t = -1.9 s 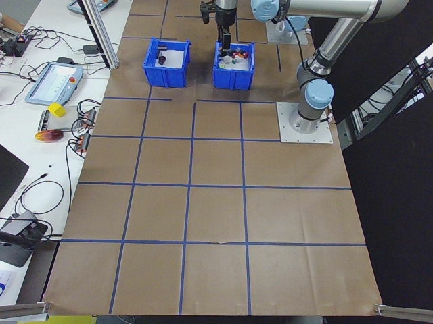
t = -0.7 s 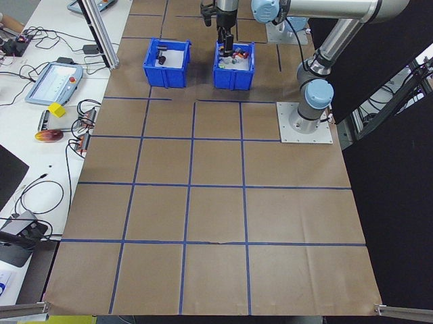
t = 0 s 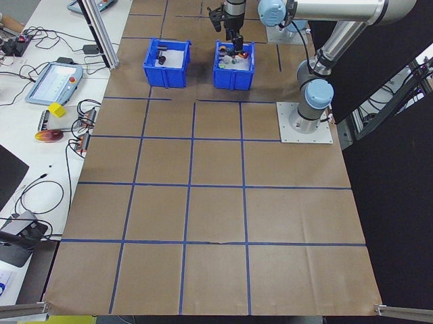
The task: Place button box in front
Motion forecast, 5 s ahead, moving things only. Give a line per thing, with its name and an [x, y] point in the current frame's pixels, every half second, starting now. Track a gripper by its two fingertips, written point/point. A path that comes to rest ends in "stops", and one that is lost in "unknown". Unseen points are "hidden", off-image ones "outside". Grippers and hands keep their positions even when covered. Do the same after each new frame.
blue bin with colored buttons: [234, 65] [234, 65] [234, 65] [234, 65] [234, 65] [234, 65] [228, 63] [221, 61] [212, 58] [191, 63] [179, 63]
blue bin with dark parts: [167, 63] [167, 63] [167, 63] [167, 63] [167, 63] [167, 63] [162, 52] [157, 39] [152, 26] [159, 13] [172, 7]
left gripper: outside outside [172, 14]/[189, 20] [171, 34]/[190, 36] [173, 45]/[191, 46] [175, 55]/[191, 56] [173, 46]/[186, 47] [170, 32]/[178, 32] [168, 19]/[172, 20] outside outside
right gripper: [237, 53]/[229, 43] [253, 54]/[241, 44] [268, 54]/[251, 46] [265, 57]/[247, 52] [261, 60]/[245, 57] [258, 64]/[243, 61] [251, 62]/[239, 60] [243, 59]/[235, 57] [234, 57]/[229, 55] [213, 62]/[208, 61] [200, 62]/[195, 61]

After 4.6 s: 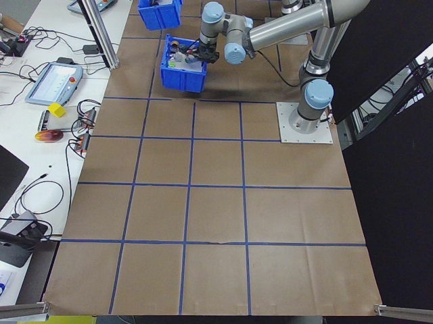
blue bin with colored buttons: [185, 64] [176, 62] [168, 61] stops
blue bin with dark parts: [160, 9] [177, 6] [193, 3] [201, 2] [202, 2] [204, 2] [205, 2] [209, 6] [215, 14] [221, 25] [227, 37]
left gripper: outside outside outside outside outside outside outside outside [234, 10]/[237, 10] [238, 17]/[241, 17] [244, 29]/[248, 29]
right gripper: [207, 63]/[202, 62] [198, 61]/[193, 60] [188, 59]/[184, 58] [185, 57]/[180, 57] [186, 57]/[181, 57] [190, 57]/[181, 55] [194, 56]/[180, 51] [201, 53]/[188, 47] [213, 49]/[206, 42] [222, 49]/[219, 41] [229, 53]/[227, 46]

